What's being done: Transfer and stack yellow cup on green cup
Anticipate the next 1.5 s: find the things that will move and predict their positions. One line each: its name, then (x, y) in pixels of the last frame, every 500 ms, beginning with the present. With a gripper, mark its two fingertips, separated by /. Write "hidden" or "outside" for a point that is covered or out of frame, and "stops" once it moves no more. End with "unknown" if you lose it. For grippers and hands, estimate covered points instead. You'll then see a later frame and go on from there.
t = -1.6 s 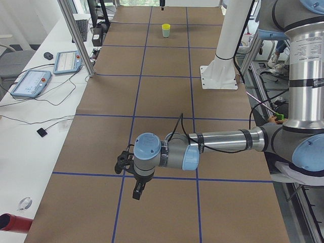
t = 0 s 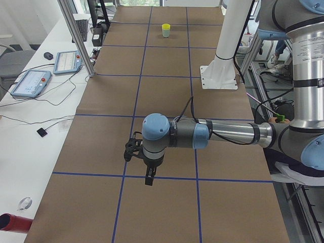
robot's left gripper: (150, 182)/(154, 163) (149, 183)/(154, 165) (151, 186)/(155, 167) (153, 190)/(157, 171)

